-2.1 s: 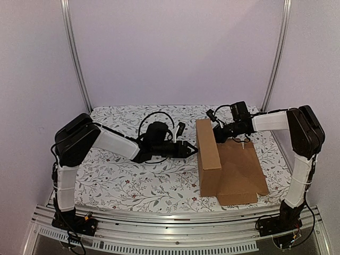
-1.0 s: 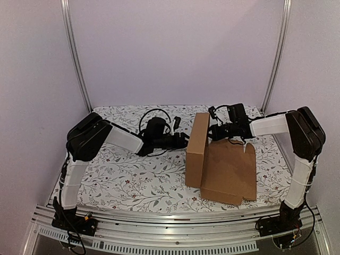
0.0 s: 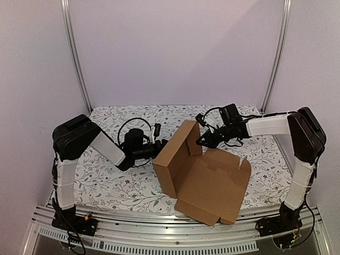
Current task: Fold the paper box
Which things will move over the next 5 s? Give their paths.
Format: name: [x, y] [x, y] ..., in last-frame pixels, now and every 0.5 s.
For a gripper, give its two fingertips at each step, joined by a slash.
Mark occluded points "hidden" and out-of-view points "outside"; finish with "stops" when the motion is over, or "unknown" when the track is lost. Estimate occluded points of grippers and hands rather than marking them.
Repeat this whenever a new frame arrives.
brown cardboard box: [201, 175] [204, 174] [205, 170] [205, 167] [204, 171] [206, 172] [207, 172] [213, 169] [218, 167] [218, 164] [219, 164]
robot's left gripper: [173, 148]/[177, 146] [178, 143]/[182, 140] [183, 138]/[187, 136] [189, 134]/[194, 132] [187, 145]/[193, 143] [192, 147]/[195, 147] [185, 150]/[190, 149] [163, 152]/[170, 150] [150, 145]/[158, 144] [160, 124]/[169, 125] [180, 131]/[187, 134]
robot's right gripper: [197, 143]/[198, 141] [190, 142]/[192, 139] [192, 136]/[192, 135] [198, 132]/[198, 132] [195, 137]/[195, 136] [195, 136]/[196, 136] [192, 137]/[192, 137] [189, 138]/[189, 137] [192, 159]/[192, 150] [194, 148]/[194, 135] [197, 138]/[196, 124]

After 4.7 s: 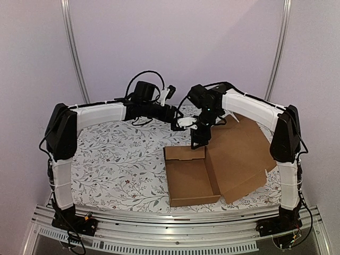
brown cardboard box: [219, 163] [218, 165] [218, 167] [218, 166] [218, 165] [219, 166] [218, 166] [222, 152] [223, 134] [213, 135] [214, 136]
robot's left gripper: [175, 114]/[183, 117] [181, 147]/[185, 150] [177, 146]/[181, 150] [179, 148]/[185, 154] [178, 166]/[179, 167] [177, 170]/[177, 170] [177, 169]/[177, 170] [182, 148]/[182, 148] [192, 131]/[192, 131] [190, 131]/[190, 131] [189, 128]/[190, 128]
robot's right gripper: [193, 148]/[192, 136] [205, 136]/[203, 120] [217, 139]/[215, 122] [239, 123]/[243, 109] [242, 129]/[247, 117] [243, 127]/[249, 116] [257, 113]/[270, 106] [260, 115]/[266, 117] [210, 139]/[210, 140] [207, 141]/[203, 138] [202, 142]/[199, 143]

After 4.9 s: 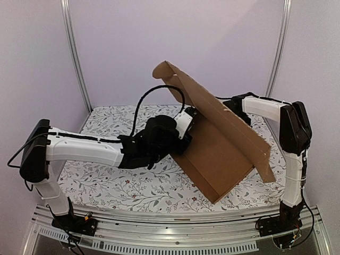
brown cardboard box: [215, 135] [208, 142] [205, 143] [196, 140] [188, 138] [188, 138] [188, 138] [188, 138] [189, 139] [191, 142] [193, 145]
robot's left gripper: [187, 128]/[187, 128] [194, 123]/[194, 123] [170, 138]/[170, 138] [154, 150]/[157, 151] [145, 145]/[154, 147] [134, 156]/[142, 159] [138, 166]/[145, 171] [134, 167]/[141, 171] [130, 176]/[136, 178] [136, 164]/[142, 166] [126, 156]/[131, 156]
robot's right gripper: [202, 141]/[198, 140] [204, 140]/[203, 143] [214, 136]/[217, 138] [233, 121]/[238, 122] [234, 121]/[240, 121] [238, 105]/[245, 104] [223, 91]/[229, 90] [248, 71]/[254, 73] [210, 123]/[215, 126] [202, 149]/[205, 152] [202, 130]/[206, 133]

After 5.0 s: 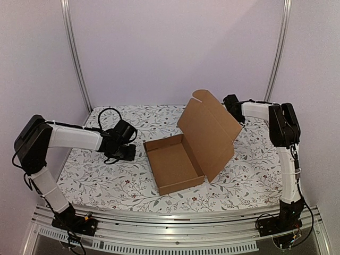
brown cardboard box: [193, 145] [177, 154] [172, 157] [172, 157] [175, 157] [180, 157] [185, 154] [188, 149] [192, 146] [193, 144] [194, 143]
robot's left gripper: [127, 155]/[132, 155] [145, 147]/[148, 147] [140, 146]/[144, 146] [130, 143]/[137, 144] [161, 143]/[167, 147] [181, 140]/[187, 145] [180, 116]/[188, 122] [175, 130]/[182, 137] [190, 97]/[198, 103] [180, 118]/[188, 123] [153, 128]/[161, 134]
robot's right gripper: [201, 131]/[205, 134] [185, 136]/[190, 139] [184, 135]/[189, 138] [206, 134]/[211, 139] [227, 146]/[231, 143] [231, 154]/[232, 146] [229, 159]/[229, 148] [229, 156]/[229, 144] [220, 100]/[225, 90] [208, 112]/[216, 107] [213, 110]/[213, 110]

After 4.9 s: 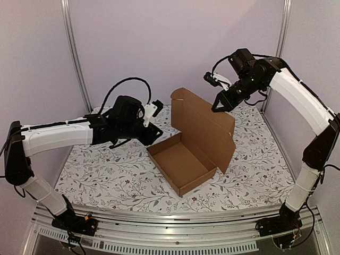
brown cardboard box: [194, 143] [194, 143] [194, 145] [194, 143] [197, 137] [198, 135] [198, 136] [198, 139] [199, 142] stops
robot's left gripper: [154, 128]/[162, 133] [147, 131]/[155, 137] [154, 118]/[161, 124] [164, 125]/[164, 125] [163, 125]/[163, 125] [161, 126]/[161, 126] [167, 118]/[167, 118] [172, 122]/[172, 122] stops
robot's right gripper: [213, 110]/[213, 110] [210, 108]/[210, 108] [209, 109]/[209, 109] [207, 109]/[208, 109] [216, 101]/[220, 98] [246, 110]/[250, 110] [231, 135]/[235, 133] [232, 138]/[234, 135] [237, 141]/[236, 135] [238, 157]/[233, 148] [234, 156]/[230, 143]

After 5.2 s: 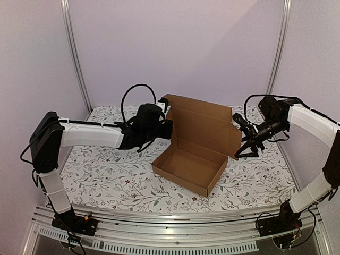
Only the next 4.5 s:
brown cardboard box: [198, 145] [202, 141] [204, 139] [206, 137] [206, 139] [205, 149] [200, 155] [200, 157] stops
robot's left gripper: [171, 125]/[171, 125] [170, 126]/[170, 126] [170, 126]/[170, 126] [172, 126]/[172, 126] [176, 125]/[176, 125] [181, 126]/[181, 126] [180, 134]/[180, 134] [178, 138]/[182, 140] [166, 135]/[174, 139] [226, 165]/[244, 178]
robot's right gripper: [236, 155]/[233, 142] [251, 138]/[248, 123] [251, 132]/[250, 121] [258, 119]/[257, 108] [248, 133]/[249, 126] [237, 149]/[237, 139] [238, 165]/[233, 149] [228, 161]/[225, 143] [229, 159]/[226, 143] [228, 154]/[227, 139]

